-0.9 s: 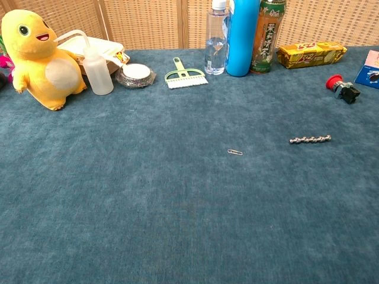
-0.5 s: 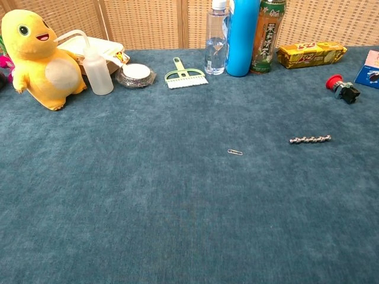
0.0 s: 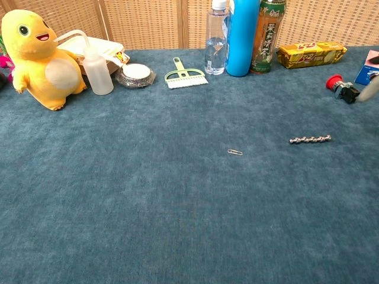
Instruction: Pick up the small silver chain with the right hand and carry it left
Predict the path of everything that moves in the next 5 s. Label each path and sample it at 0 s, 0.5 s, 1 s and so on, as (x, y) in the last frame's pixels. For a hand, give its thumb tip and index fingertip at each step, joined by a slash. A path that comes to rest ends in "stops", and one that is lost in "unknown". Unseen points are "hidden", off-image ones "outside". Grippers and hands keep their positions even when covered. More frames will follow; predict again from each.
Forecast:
small silver bead chain: (310, 140) (310, 140) (310, 140) (310, 140) (310, 140) (310, 140) (310, 140) (312, 141) (316, 141) (317, 139) (308, 132)
right robot hand: (378, 141)/(359, 99) (330, 139)/(304, 96) (312, 143)/(300, 124) (305, 144)/(296, 128) (294, 140)/(288, 134) (294, 145)/(288, 139) (292, 146)/(285, 140) (296, 146)/(293, 143) (299, 149)/(296, 145) (300, 146)/(296, 144) (291, 137)/(288, 136)

